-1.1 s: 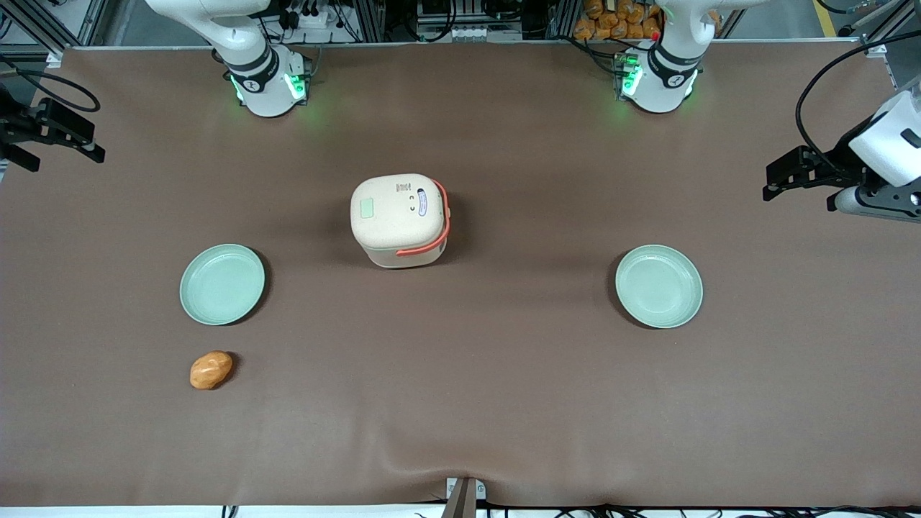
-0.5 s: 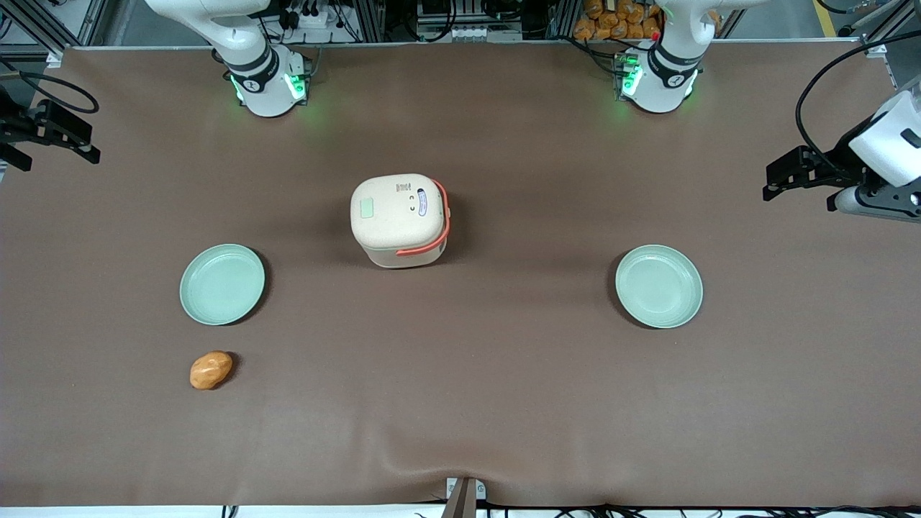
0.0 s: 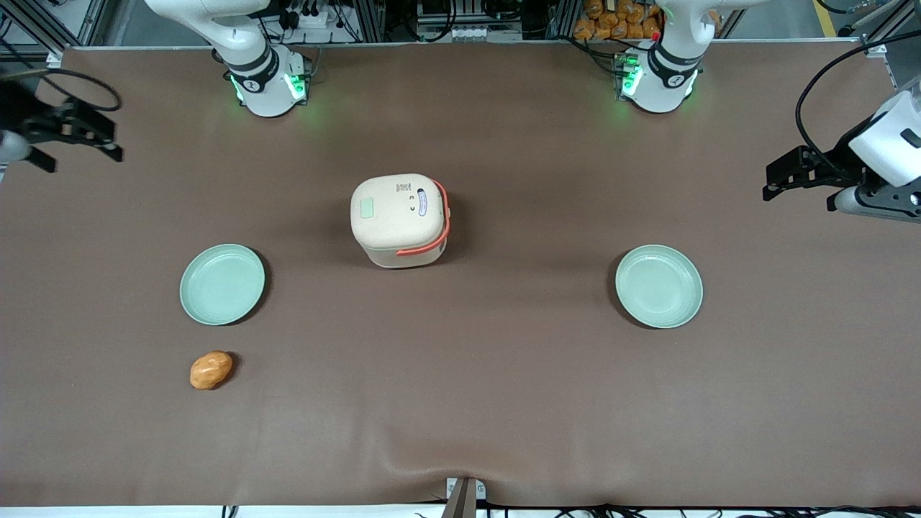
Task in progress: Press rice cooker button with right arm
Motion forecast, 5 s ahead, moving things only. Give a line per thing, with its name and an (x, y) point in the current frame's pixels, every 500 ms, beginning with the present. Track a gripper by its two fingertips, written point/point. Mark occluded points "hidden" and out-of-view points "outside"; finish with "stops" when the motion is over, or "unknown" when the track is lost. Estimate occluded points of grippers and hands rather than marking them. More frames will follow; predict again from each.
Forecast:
gripper: (59, 167)/(121, 157) (202, 166)/(219, 162) (288, 173)/(289, 173) (345, 187)/(346, 187) (357, 197)/(358, 197) (366, 198)/(366, 198) (366, 204)/(367, 204) (368, 207)/(368, 207) (354, 208)/(354, 208) (312, 212)/(318, 213) (171, 210)/(209, 208)

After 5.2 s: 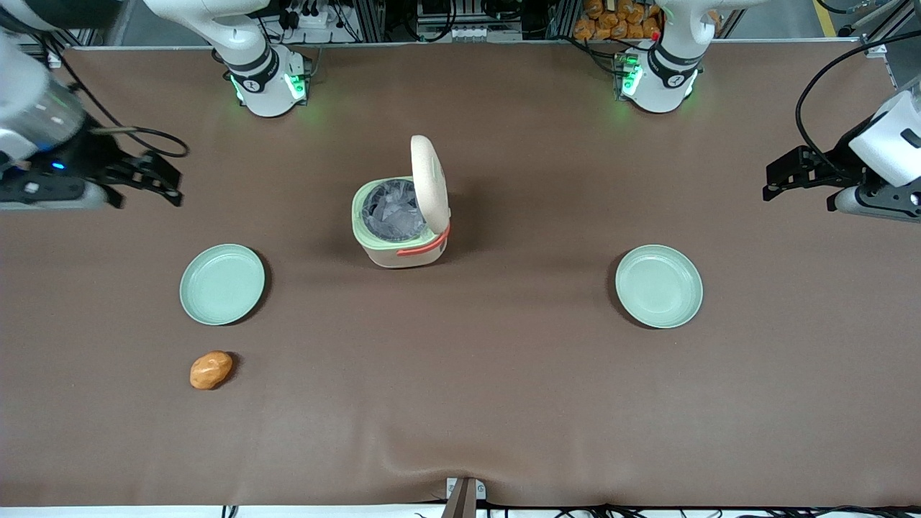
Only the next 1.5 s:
gripper: (125, 204)/(177, 202) (69, 186)/(128, 182) (66, 195)/(124, 188) (65, 196)/(123, 190)

